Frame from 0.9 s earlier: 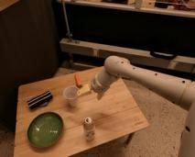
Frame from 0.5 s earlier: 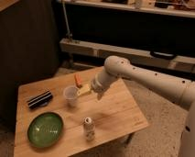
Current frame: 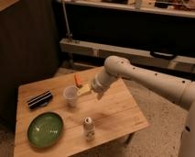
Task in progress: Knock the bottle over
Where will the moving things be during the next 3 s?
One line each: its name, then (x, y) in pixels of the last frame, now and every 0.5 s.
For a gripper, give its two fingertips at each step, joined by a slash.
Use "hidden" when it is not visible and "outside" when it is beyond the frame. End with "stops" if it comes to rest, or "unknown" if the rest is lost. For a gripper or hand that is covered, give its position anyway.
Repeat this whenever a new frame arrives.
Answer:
robot's right gripper: (95, 98)/(77, 97) (95, 98)/(77, 97) (95, 98)/(77, 97) (99, 96)/(82, 92) (113, 101)/(107, 98) (108, 114)/(108, 114) (81, 130)/(79, 130)

